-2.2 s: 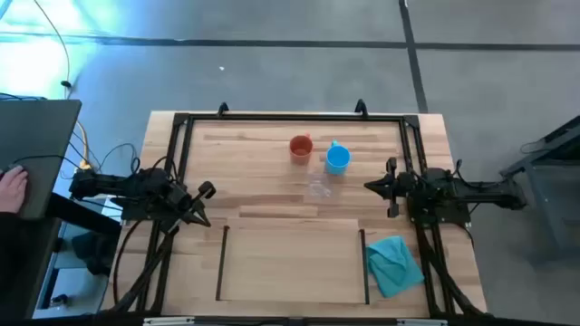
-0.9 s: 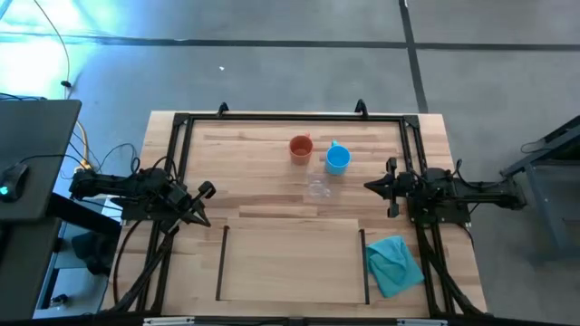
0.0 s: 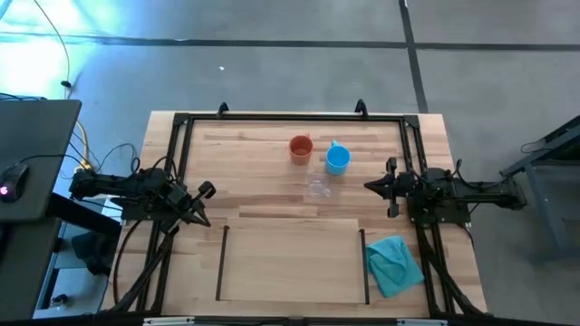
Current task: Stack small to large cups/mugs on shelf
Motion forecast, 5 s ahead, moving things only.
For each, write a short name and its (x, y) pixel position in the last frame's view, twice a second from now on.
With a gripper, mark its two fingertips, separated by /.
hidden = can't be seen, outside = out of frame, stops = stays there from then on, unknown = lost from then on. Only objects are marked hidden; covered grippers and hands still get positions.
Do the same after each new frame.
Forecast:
robot's left gripper: (210, 227)/(210, 227) (211, 224)/(211, 224) (208, 206)/(208, 206) (206, 196)/(206, 196) (209, 191)/(209, 191) (223, 193)/(223, 193) (219, 193)/(219, 193) (249, 182)/(249, 182) (260, 177)/(260, 177) (255, 154)/(255, 154) (265, 135)/(265, 136)
robot's right gripper: (363, 185)/(363, 185) (363, 185)/(363, 185) (364, 184)/(364, 184) (365, 182)/(365, 182) (364, 184)/(364, 184) (364, 183)/(364, 183) (374, 163)/(374, 163) (371, 164)/(371, 164) (378, 156)/(378, 154) (365, 155)/(366, 152) (358, 162)/(358, 158)

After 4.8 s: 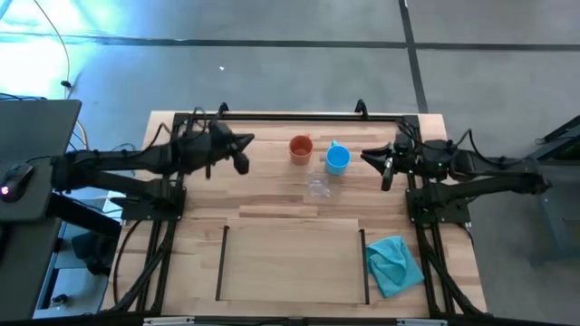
robot's left gripper: (255, 135)/(255, 135) (270, 130)/(270, 130) (279, 126)/(279, 126) (295, 131)/(295, 131) (297, 135)/(297, 135) (296, 135)/(296, 135) (296, 140)/(296, 140) (292, 136)/(298, 141) (287, 136)/(294, 140) stops

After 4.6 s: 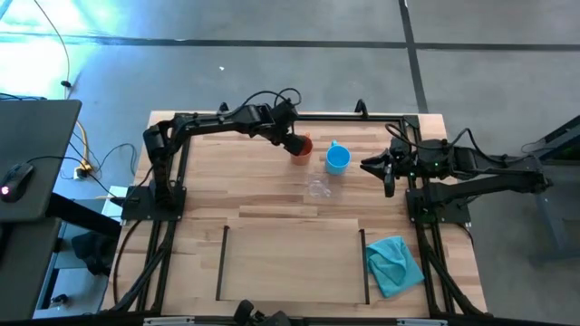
orange mug: (301, 149) (301, 150) (301, 151) (298, 157) (294, 161) (283, 163) (268, 164) stops
robot's left gripper: (287, 139)/(294, 143) (287, 140)/(295, 145) (289, 146)/(296, 150) (288, 149)/(291, 151) (287, 150)/(287, 150) (276, 152)/(276, 152) (259, 151)/(259, 151) (269, 150)/(269, 150) stops

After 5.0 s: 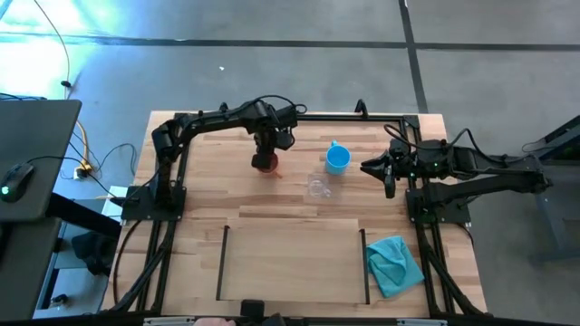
robot's left gripper: (269, 150)/(269, 151) (269, 153)/(269, 153) (271, 150)/(270, 152) (273, 145)/(270, 152) (278, 139)/(282, 146) (281, 163)/(288, 168) (266, 182)/(273, 187) (275, 181)/(284, 182) (274, 182)/(283, 182) (271, 183)/(279, 182) (275, 179)/(284, 178)

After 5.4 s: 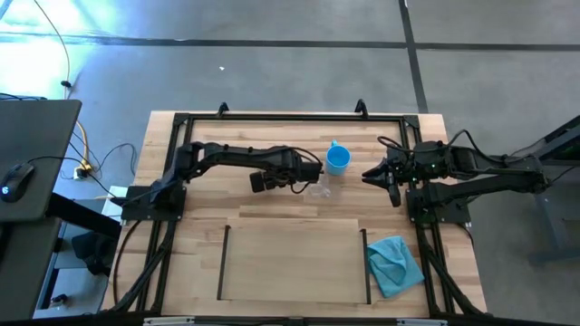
orange mug: (266, 164) (266, 164) (266, 164) (266, 164) hidden hidden hidden hidden hidden (276, 149) (272, 157)
robot's left gripper: (274, 181)/(282, 180) (273, 181)/(281, 179) (273, 176)/(280, 174) (271, 175)/(279, 174) (272, 174)/(276, 174) (272, 172)/(275, 172) (273, 173)/(274, 173) (274, 168)/(275, 168) (273, 162)/(275, 162) (270, 163)/(272, 163) (265, 173)/(267, 173)

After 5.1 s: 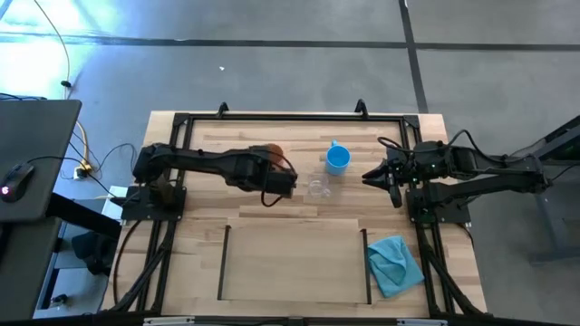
orange mug: (271, 158) (266, 169) (266, 179) (267, 187) (265, 200) (267, 211) (261, 224) (262, 237) (261, 242) (260, 246) (258, 250)
robot's left gripper: (265, 175)/(267, 175) (258, 186)/(260, 186) (259, 196)/(261, 196) (258, 205)/(260, 205) (254, 217)/(256, 218) (252, 227)/(254, 228) (246, 237)/(248, 238) (249, 254)/(251, 255) (253, 266)/(255, 267) (249, 271)/(251, 272) (246, 272)/(248, 272)
robot's right gripper: (361, 181)/(361, 177) (361, 181)/(361, 177) (361, 181)/(361, 177) (361, 181)/(361, 177) (361, 179)/(361, 176) (357, 179)/(358, 176) (346, 180)/(346, 177) stops

